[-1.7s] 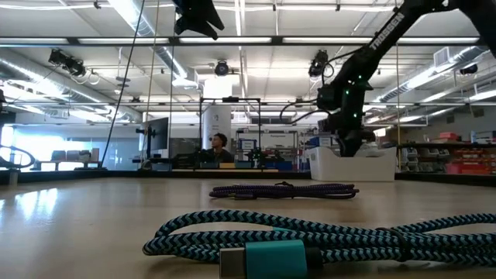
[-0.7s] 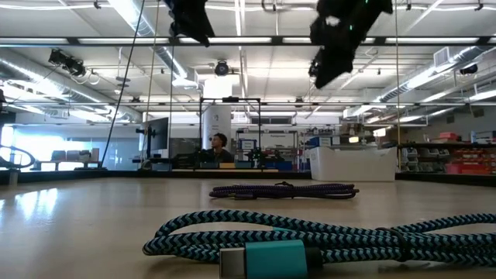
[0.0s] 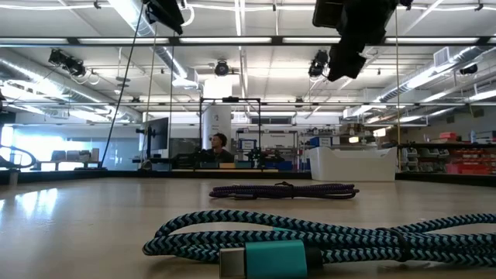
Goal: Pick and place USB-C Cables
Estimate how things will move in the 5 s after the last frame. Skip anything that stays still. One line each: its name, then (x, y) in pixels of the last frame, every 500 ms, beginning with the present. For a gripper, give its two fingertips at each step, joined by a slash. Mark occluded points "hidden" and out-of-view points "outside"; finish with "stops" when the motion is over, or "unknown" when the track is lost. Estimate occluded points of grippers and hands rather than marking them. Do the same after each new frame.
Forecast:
purple braided cable bundle: (284, 191) (284, 191) (299, 171) (324, 138) (349, 104) (357, 133) (355, 146) hidden hidden hidden hidden
robot's left gripper: (182, 33)/(184, 25) (174, 22)/(175, 12) (174, 20)/(176, 10) (176, 20)/(177, 9) (195, 6)/outside (198, 5)/outside outside outside (198, 6)/outside (194, 10)/(197, 3) (193, 11)/(196, 4)
robot's right gripper: (339, 62)/(333, 80) (314, 116)/(295, 130) (300, 213)/(287, 207) (319, 140)/(319, 141) (350, 91)/(350, 91) (357, 130)/(357, 131) (342, 153)/(342, 154) (351, 141)/(352, 140) (354, 96)/(355, 101) outside outside

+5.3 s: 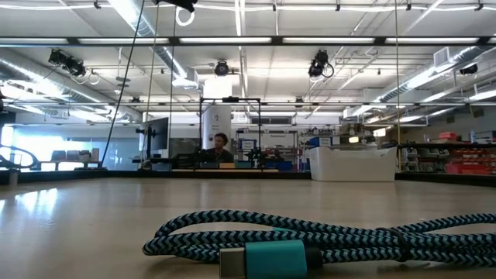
teal and black braided cable bundle: (325, 243) (325, 243) (325, 243) (325, 243) (325, 243) (325, 243) (325, 243) (325, 243) (325, 243) (378, 179) (336, 74)
robot's left gripper: (194, 10)/(197, 3) (197, 7)/(200, 0) (199, 4)/outside outside outside outside (195, 9)/(199, 2) outside outside outside outside
robot's right gripper: outside outside (414, 93)/(414, 94) (345, 121)/(344, 121) (348, 155)/(347, 155) (354, 151)/(352, 149) (344, 80)/(342, 89) outside/(386, 27) (362, 205)/(309, 199) (398, 255)/(393, 252) (325, 77)/(325, 77)

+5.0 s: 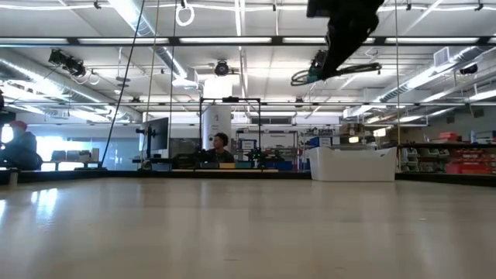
teal and black braided cable bundle: (336, 74) (357, 126) (357, 150) hidden hidden hidden hidden hidden hidden hidden hidden
robot's left gripper: outside outside outside outside outside (157, 32)/(157, 20) (140, 60)/(138, 47) (137, 59)/(136, 47) (138, 45)/(135, 34) (133, 46)/(126, 35) (128, 69)/(117, 62)
robot's right gripper: (325, 77)/(325, 77) (347, 125)/(347, 125) (342, 161)/(342, 161) (336, 119)/(337, 124) (321, 58)/(322, 61) (326, 33)/(326, 36) (326, 30)/(326, 34) stops

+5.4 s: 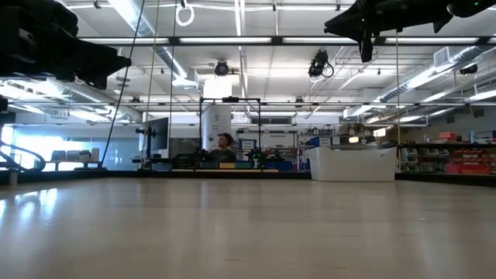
robot's left gripper: (129, 62)/(118, 53) (129, 60)/(118, 52) (129, 61)/(118, 53) (130, 60)/(118, 52) (130, 60)/(118, 52) (130, 60)/(118, 52) (130, 60)/(118, 52) (130, 60)/(118, 52) (125, 69)/(117, 64) (122, 67)/(122, 67) (125, 53)/(121, 49)
robot's right gripper: (325, 27)/(325, 31) (325, 26)/(325, 30) (354, 43)/(354, 46) (382, 63)/(379, 66) (387, 66)/(385, 69) (386, 60)/(384, 62) (388, 73)/(388, 73) stops

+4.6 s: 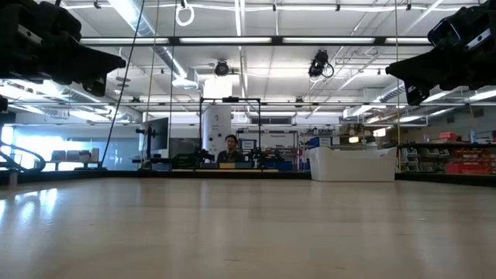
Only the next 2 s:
robot's left gripper: (122, 65)/(122, 65) (125, 52)/(121, 48) stops

